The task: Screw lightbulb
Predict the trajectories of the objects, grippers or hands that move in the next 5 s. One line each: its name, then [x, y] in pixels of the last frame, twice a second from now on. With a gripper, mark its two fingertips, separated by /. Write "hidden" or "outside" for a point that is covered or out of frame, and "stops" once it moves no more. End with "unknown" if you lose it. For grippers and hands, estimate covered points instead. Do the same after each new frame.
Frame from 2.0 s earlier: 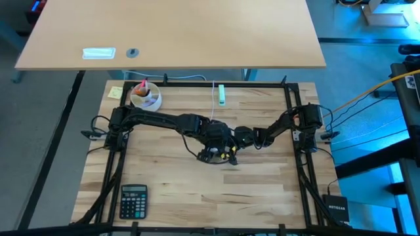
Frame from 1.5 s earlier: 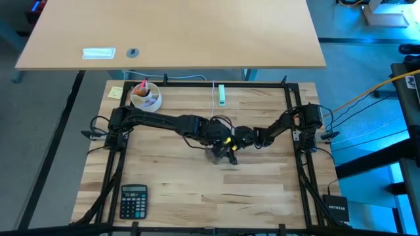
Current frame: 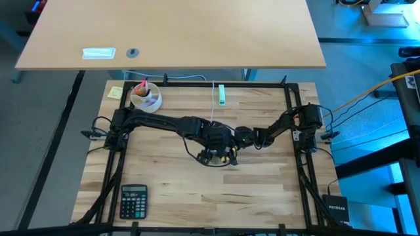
white light bulb: hidden hidden [217, 146] [216, 146] [213, 144] [213, 142] [214, 139] [204, 141] [191, 144] [178, 146] [181, 152]
robot's left gripper: [220, 141]/[214, 154] [215, 141]/[220, 151] [219, 141]/[228, 150] [218, 139]/[226, 150] [214, 134]/[222, 145] [213, 132]/[221, 143] [207, 131]/[212, 144] [206, 135]/[211, 147] [198, 132]/[203, 144] [198, 139]/[202, 152] [201, 139]/[203, 152]

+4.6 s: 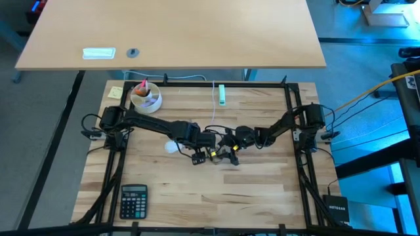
white light bulb: [175, 147] [182, 154] [190, 161] [195, 161] [200, 160] [203, 159] [199, 160] [195, 161] [190, 160] [182, 156] [176, 153]
robot's left gripper: [199, 140]/[202, 152] [202, 139]/[204, 152] [207, 137]/[208, 151] [192, 128]/[193, 143] [179, 122]/[181, 136] [173, 119]/[176, 132] [164, 118]/[166, 131] [161, 120]/[162, 132] stops
robot's right gripper: [216, 156]/[215, 147] [221, 157]/[219, 145] [234, 146]/[234, 134] [238, 137]/[239, 128] [242, 132]/[243, 128] [248, 132]/[248, 132] [259, 126]/[259, 126] stops

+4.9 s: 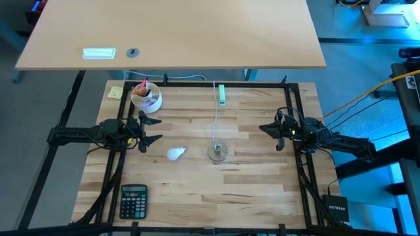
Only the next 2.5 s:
white light bulb: [176, 153] [175, 152] [176, 153] [180, 157] [187, 161] [193, 162]

